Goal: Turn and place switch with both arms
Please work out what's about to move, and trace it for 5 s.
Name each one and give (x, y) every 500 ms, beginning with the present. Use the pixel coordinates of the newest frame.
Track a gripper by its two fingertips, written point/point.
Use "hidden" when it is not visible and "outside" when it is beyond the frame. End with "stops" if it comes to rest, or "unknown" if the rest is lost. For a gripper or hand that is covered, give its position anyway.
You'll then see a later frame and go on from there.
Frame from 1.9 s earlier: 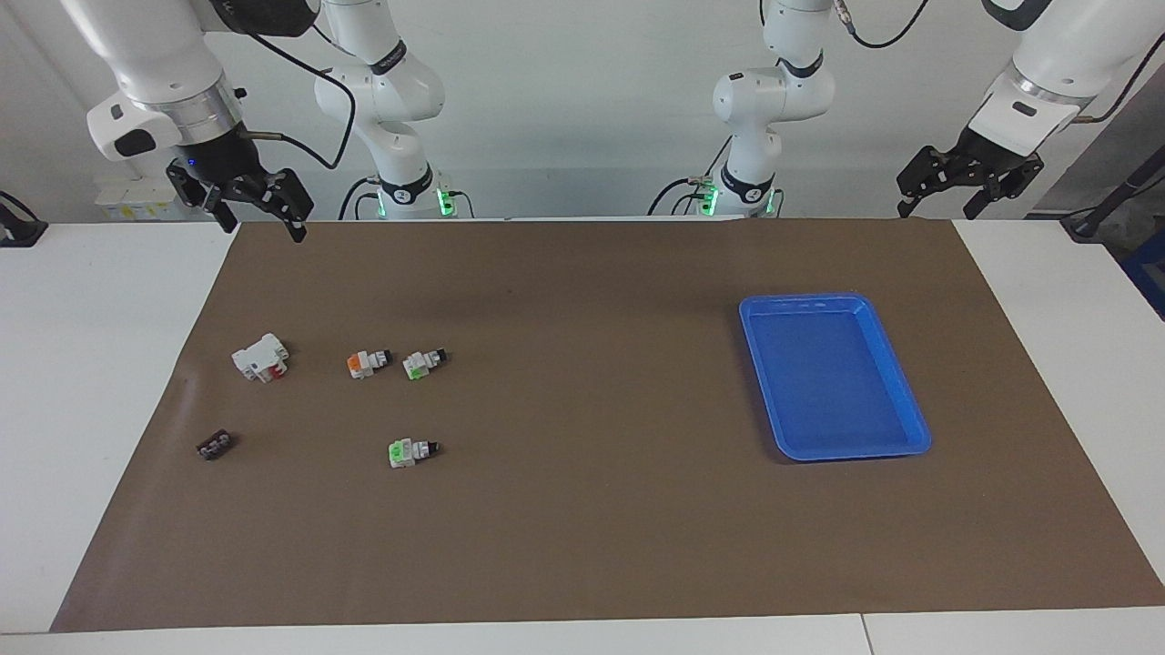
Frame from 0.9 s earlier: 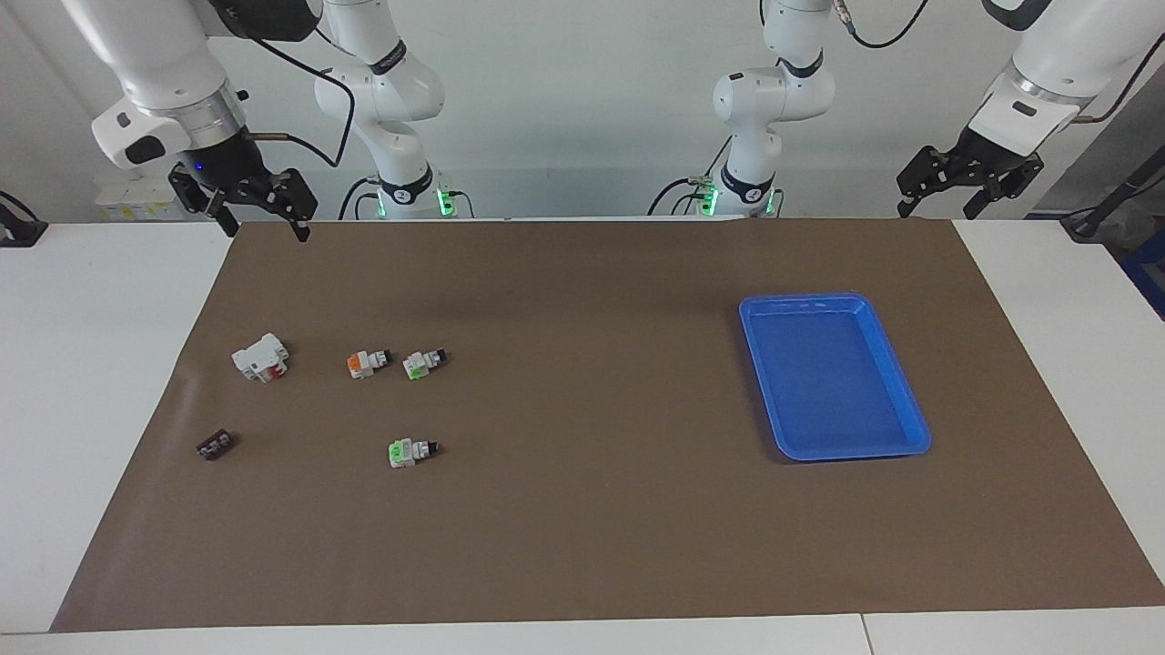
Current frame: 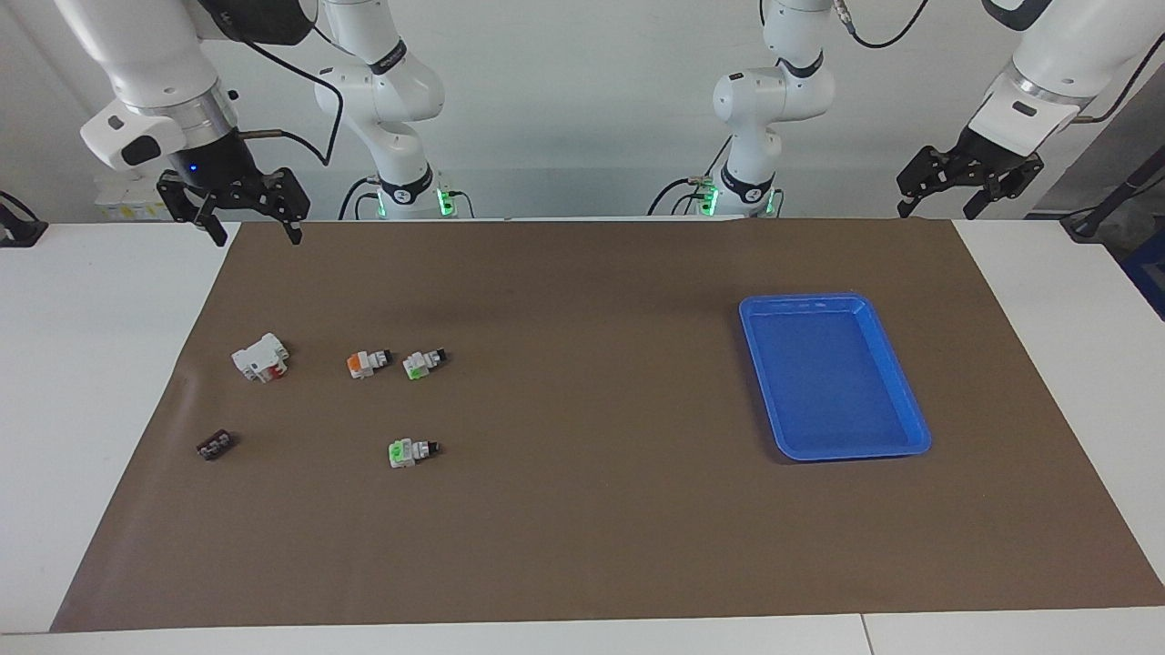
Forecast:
green and white rotary switch: (424, 364) (424, 364) (424, 364) (424, 364) (424, 364) (424, 364) (448, 354) (476, 342) (553, 314) (596, 297) (641, 276)
robot's left gripper: (906, 211)/(968, 212) (906, 211)/(968, 212) (906, 211)/(968, 212) (906, 211)/(968, 212) (906, 211)/(968, 212) (906, 211)/(968, 212) (906, 211)/(968, 212) (906, 211)/(968, 212) (899, 210)/(960, 211) (881, 217)/(941, 221) (790, 228)/(835, 239)
robot's right gripper: (226, 242)/(296, 240) (264, 268)/(313, 288) (368, 321)/(381, 362) (412, 343)/(419, 383) (410, 341)/(420, 378) (415, 344)/(422, 378) (423, 355)/(426, 370) (468, 344)/(472, 358) (556, 312)/(559, 327) (583, 299)/(586, 314) (636, 277)/(638, 292)

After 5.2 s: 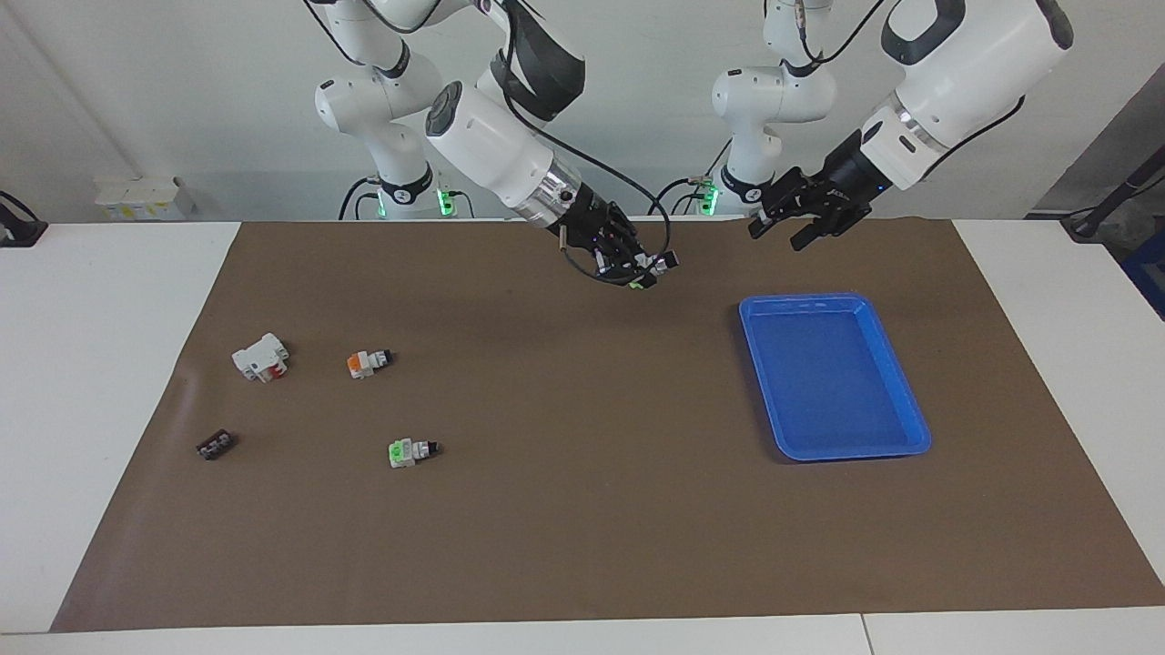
green and white rotary switch: (655, 269) (670, 264) (682, 257) (686, 253) stops
robot's left gripper: (757, 233)/(796, 244) (730, 246)/(739, 248) (718, 259)/(723, 258) (708, 258)/(714, 256) (712, 257)/(713, 257) (712, 256)/(715, 254) (705, 242)/(711, 238) stops
robot's right gripper: (651, 269)/(652, 284) (668, 262)/(667, 278) (682, 255)/(680, 271) (685, 252)/(684, 267) stops

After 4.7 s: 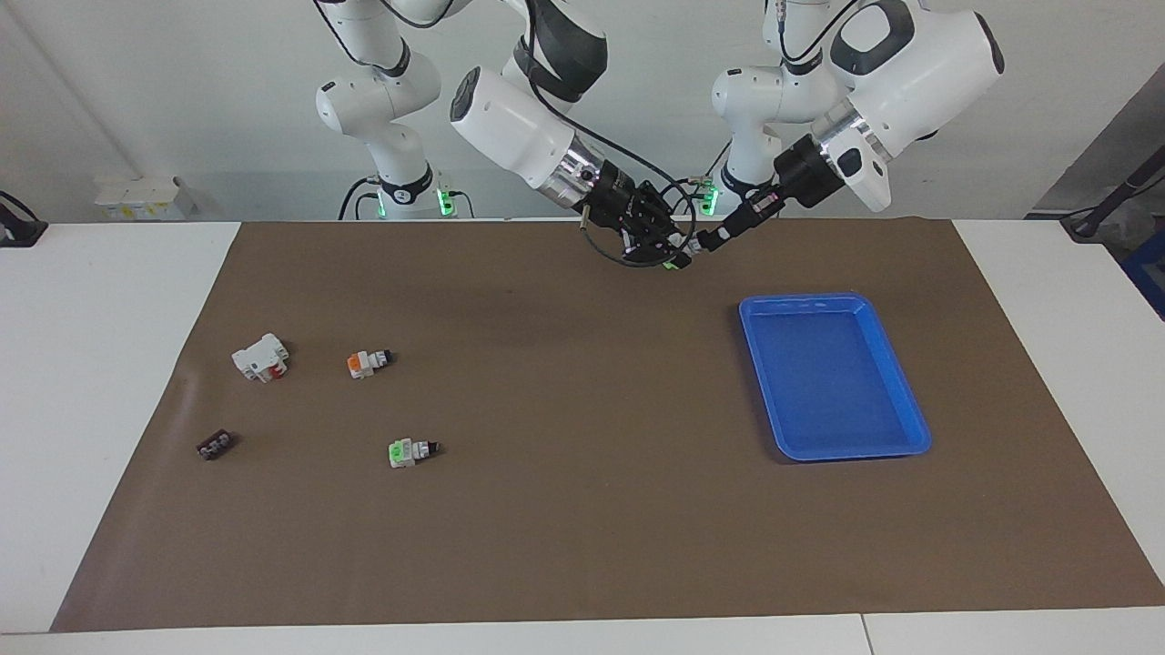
green and white rotary switch: (688, 249) (690, 247) (692, 246) (694, 245) (696, 244) (700, 243) (722, 250) (750, 263) (789, 282) (786, 305) (777, 327)
robot's left gripper: (709, 245)/(711, 244) (710, 243)/(712, 243) (709, 239)/(714, 242) (709, 234)/(713, 239) (713, 230)/(717, 235) (715, 227)/(719, 232) (735, 231)/(738, 236) (764, 244)/(767, 249) (798, 263)/(801, 267) (805, 296)/(808, 300) (780, 318)/(783, 322)
robot's right gripper: (689, 248)/(688, 264) (691, 246)/(690, 262) (693, 244)/(692, 260) (694, 243)/(694, 259) (698, 241)/(698, 257) (701, 239)/(701, 255) (683, 227)/(678, 270) (605, 254)/(606, 286) (442, 304)/(474, 325) (288, 276)/(343, 288) (236, 210)/(299, 219)

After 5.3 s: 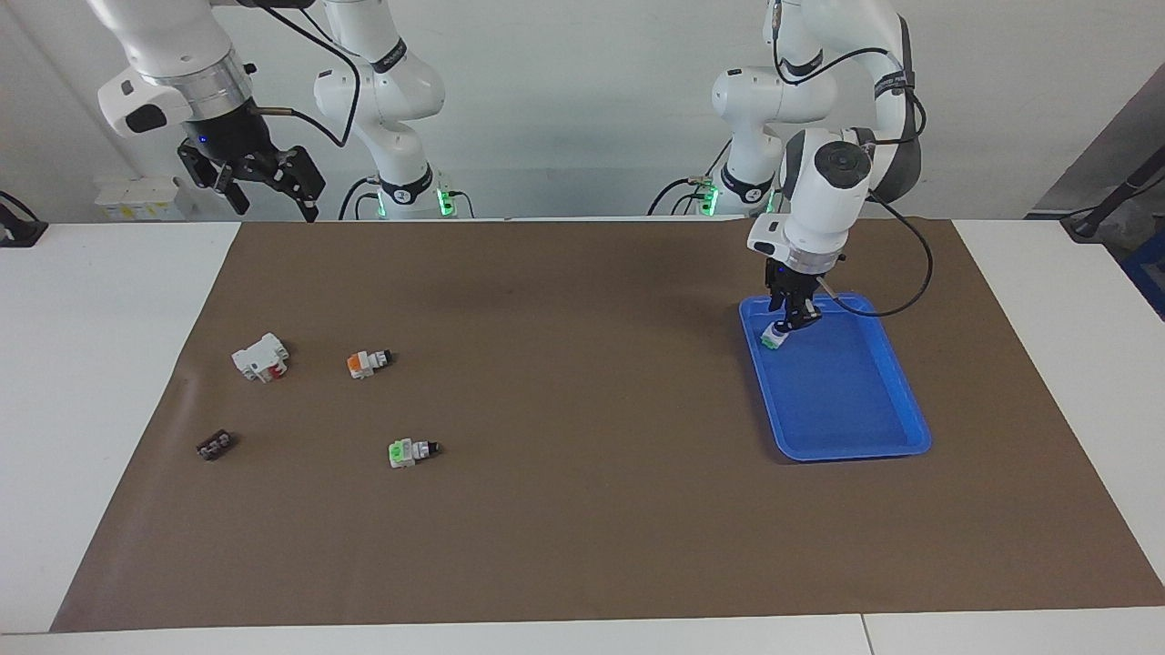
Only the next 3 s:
robot's left gripper: (775, 310)/(787, 329) (785, 281)/(818, 314) (799, 270)/(850, 286) (834, 259)/(893, 267) (863, 243)/(927, 249) (873, 233)/(934, 235) (866, 231)/(928, 233)

